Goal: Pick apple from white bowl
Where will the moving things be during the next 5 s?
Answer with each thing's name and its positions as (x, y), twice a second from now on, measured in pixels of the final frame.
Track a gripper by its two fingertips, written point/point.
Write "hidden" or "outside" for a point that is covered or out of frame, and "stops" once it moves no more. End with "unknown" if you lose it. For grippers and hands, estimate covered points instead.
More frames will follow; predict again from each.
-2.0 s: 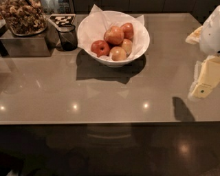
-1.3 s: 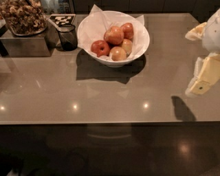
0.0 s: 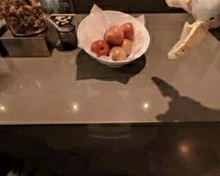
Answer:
robot gripper with yellow fingers: (170, 56)/(167, 2) (164, 53)/(159, 2) (140, 45)/(132, 0) (138, 44)/(130, 0) (133, 45)/(121, 1) (129, 45)/(117, 2) (125, 46)/(112, 3) (125, 47)/(114, 6) (125, 47)/(115, 7) (124, 48)/(115, 9) (122, 47)/(113, 12)

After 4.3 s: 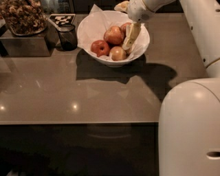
robot gripper with yellow fingers: (125, 48)/(115, 8) (122, 47)/(114, 11) (120, 46)/(112, 14) (119, 46)/(111, 15) (120, 49)/(110, 11) (119, 49)/(109, 16) (116, 46)/(109, 21) (113, 43)/(109, 26) (113, 45)/(108, 24) (113, 45)/(108, 24) (112, 44)/(109, 27)

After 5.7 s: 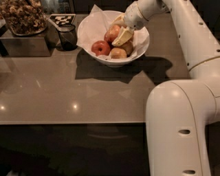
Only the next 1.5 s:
red apple: (114, 34) (129, 32) (144, 30) (153, 29)
robot gripper with yellow fingers: (114, 44)/(110, 27) (128, 41)/(125, 24) (141, 38)/(139, 21) (151, 36)/(148, 19)

